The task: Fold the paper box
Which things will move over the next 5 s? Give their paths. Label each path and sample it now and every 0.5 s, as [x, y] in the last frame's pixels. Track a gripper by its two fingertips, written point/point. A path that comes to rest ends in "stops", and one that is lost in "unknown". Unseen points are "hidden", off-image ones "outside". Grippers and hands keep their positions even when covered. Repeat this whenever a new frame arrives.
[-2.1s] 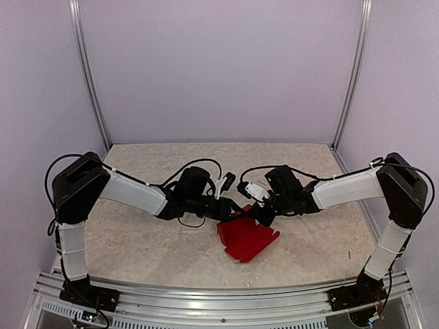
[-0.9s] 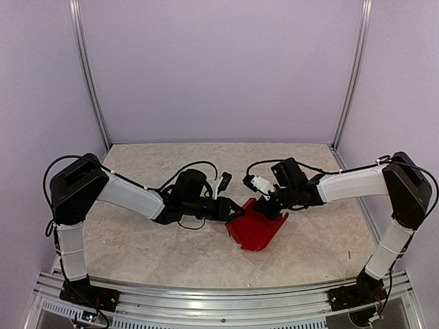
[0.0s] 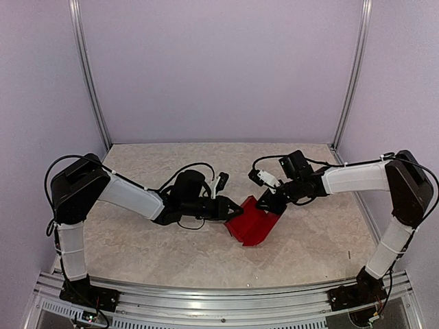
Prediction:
red paper box: [254, 221] [252, 220] [252, 221] [248, 222] [243, 220] [236, 220] [236, 220] [238, 220] [239, 220] [239, 220] [241, 226]
robot's left gripper: [238, 212]/[242, 211] [238, 212]/[242, 211] [238, 213]/[242, 212] [234, 219]/[242, 215] [214, 209]/[226, 207] [203, 217]/[215, 217] [214, 222]/[225, 222] [223, 220]/[232, 219] [239, 200]/[246, 200] [206, 216]/[216, 217] [192, 222]/[202, 223]
robot's right gripper: [257, 206]/[259, 203] [256, 205]/[256, 204] [255, 206]/[256, 205] [253, 206]/[254, 205] [242, 207]/[244, 202] [255, 175]/[259, 165] [270, 209]/[274, 196] [265, 189]/[270, 176] [280, 188]/[283, 174] [257, 207]/[253, 190] [254, 216]/[249, 207]

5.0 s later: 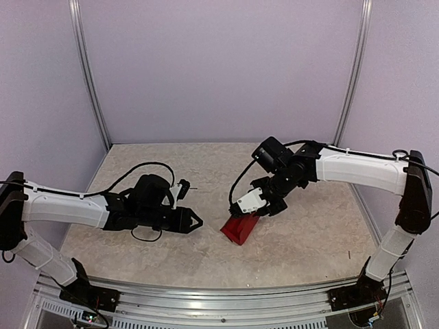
red paper box: [241, 225] [241, 226] [243, 225] [243, 224] [242, 216] [240, 212] [241, 220] [243, 222] [242, 216] [242, 209] [242, 199]
robot's left gripper: [192, 222]/[202, 223] [192, 222]/[202, 223] [192, 224]/[202, 225] [191, 227]/[201, 227] [191, 227]/[201, 227] [197, 226]/[209, 232] [206, 225]/[217, 232] [209, 221]/[211, 222] [206, 224]/[206, 224] [183, 222]/[189, 225] [205, 220]/[215, 228]
robot's right gripper: [254, 216]/[249, 207] [257, 219]/[249, 206] [253, 216]/[245, 202] [252, 216]/[245, 205] [256, 216]/[255, 216] [254, 212]/[254, 211] [255, 216]/[254, 215] [256, 219]/[256, 218] [257, 215]/[256, 214] [259, 208]/[258, 207] [261, 186]/[260, 185]

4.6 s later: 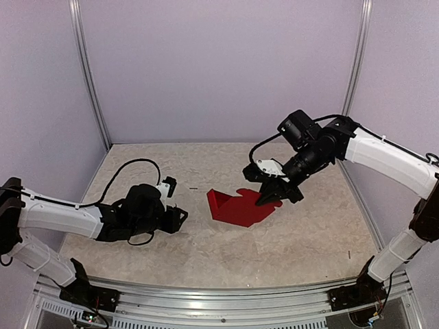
red paper box: [241, 208] [243, 196] [244, 193] [245, 189] [246, 187] [245, 186] [246, 186] [246, 185] [248, 186] [248, 212] [248, 246]
robot's left gripper: [176, 212]/[187, 215] [214, 219]/[225, 227] [228, 213]/[235, 221] [221, 214]/[230, 224] [227, 215]/[233, 224] [234, 212]/[236, 216] [233, 203]/[238, 210] [238, 209]/[238, 210] [209, 214]/[210, 215] [165, 184]/[184, 184] [156, 203]/[178, 203]
robot's right gripper: [257, 203]/[257, 202] [262, 188]/[261, 187] [262, 191]/[262, 190] [265, 185]/[264, 184] [266, 184]/[265, 183] [265, 183]/[265, 182] [266, 182]/[265, 181] [266, 181]/[265, 181] [267, 180]/[266, 179] [260, 224]/[260, 223] [265, 250]/[265, 250]

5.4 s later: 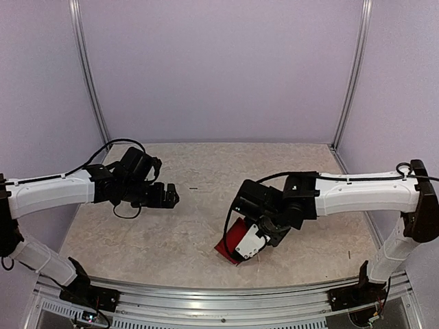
red paper box: [236, 241] [234, 238] [234, 237] [234, 237] [234, 237] [234, 237] [234, 237] [230, 238] [215, 243] stops
robot's left gripper: [151, 199]/[177, 198] [175, 193]/[199, 194] [180, 180]/[191, 175] [185, 182]/[195, 174] [188, 181]/[196, 173] [187, 183]/[198, 174] [182, 187]/[206, 189] [184, 217]/[203, 225] [161, 245]/[181, 250] [156, 216]/[175, 211] [173, 197]/[187, 189]
robot's right gripper: [263, 233]/[253, 223] [271, 167]/[275, 143] [229, 172]/[233, 159] [195, 178]/[197, 166] [188, 184]/[191, 174] [189, 178]/[197, 170] [250, 164]/[261, 156] [269, 225]/[273, 219] [227, 216]/[229, 214] [227, 173]/[230, 168] [204, 193]/[204, 183]

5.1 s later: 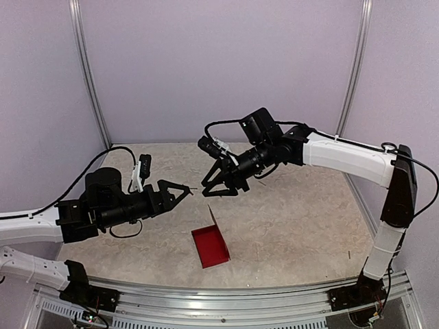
robot's left gripper: [174, 196]/[188, 189] [180, 194]/[194, 188] [180, 193]/[194, 188] [179, 192]/[193, 187] [162, 193]/[181, 191] [176, 206]/[198, 209] [216, 167]/[237, 165] [230, 166]/[249, 162] [194, 173]/[211, 164] [177, 186]/[199, 185] [162, 212]/[185, 214]
robot's right gripper: [204, 194]/[203, 185] [200, 194]/[198, 189] [195, 198]/[194, 196] [195, 199]/[195, 199] [252, 190]/[259, 176] [254, 198]/[256, 183] [243, 184]/[245, 165] [240, 181]/[242, 161] [244, 174]/[250, 153] [230, 218]/[231, 197] [212, 226]/[221, 209]

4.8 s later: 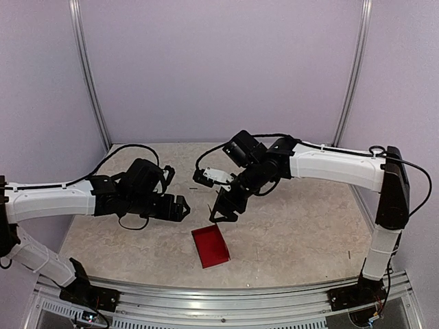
red paper box: [211, 244] [216, 239] [219, 239] [224, 237] [226, 232] [227, 229] [225, 230] [227, 228] [229, 225] [230, 224] [235, 222]
robot's left gripper: [166, 208]/[189, 210] [159, 213]/[183, 214] [171, 221]/[194, 223] [188, 243]/[208, 247] [192, 248]/[212, 253] [184, 213]/[201, 225] [193, 204]/[204, 217] [208, 208]/[212, 214] [210, 205]/[215, 210] [210, 203]/[213, 206] [218, 203]/[218, 203]
robot's right gripper: [211, 221]/[218, 202] [216, 224]/[221, 213] [223, 223]/[229, 209] [233, 218]/[237, 211] [234, 216]/[234, 215] [228, 206]/[229, 206] [226, 208]/[226, 207] [228, 206]/[228, 206] [232, 202]/[232, 201] [231, 202]/[232, 201] [235, 200]/[235, 200]

